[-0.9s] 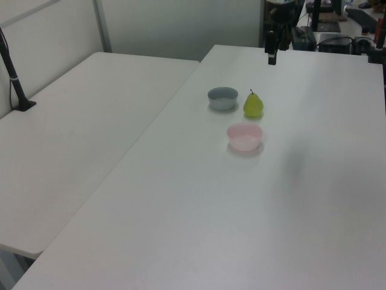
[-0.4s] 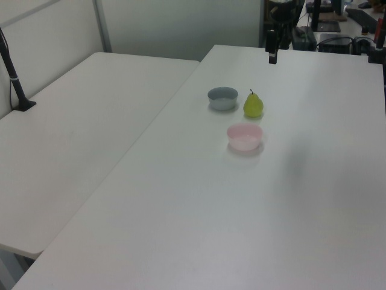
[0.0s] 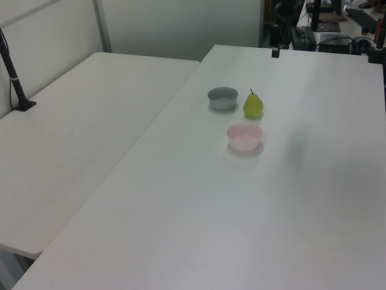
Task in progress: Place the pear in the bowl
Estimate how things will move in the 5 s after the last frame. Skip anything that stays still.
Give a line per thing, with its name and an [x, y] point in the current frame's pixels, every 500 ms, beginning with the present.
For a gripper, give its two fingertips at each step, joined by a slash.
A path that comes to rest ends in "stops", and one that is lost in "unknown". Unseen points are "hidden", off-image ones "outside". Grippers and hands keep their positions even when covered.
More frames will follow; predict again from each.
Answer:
green pear: [253, 105] [253, 105] [253, 105] [253, 105] [253, 105] [252, 96] [255, 82] [251, 104] [251, 118] [248, 128] [247, 132]
gripper: [283, 44]/[275, 57] [271, 64]/[264, 77] [259, 85]/[253, 98] [257, 97]/[251, 111] [257, 101]/[252, 113] [258, 90]/[252, 102] [260, 78]/[253, 89] [257, 100]/[250, 112] [256, 115]/[250, 128] [252, 122]/[246, 134] [250, 122]/[243, 136]

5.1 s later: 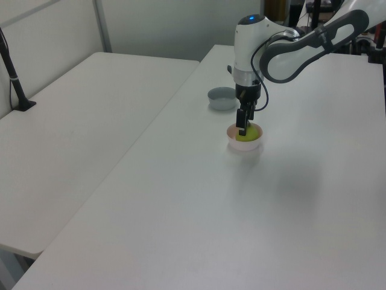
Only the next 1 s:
gripper: [250, 121]/[243, 135] [251, 107]/[243, 122] [272, 63]/[262, 77]

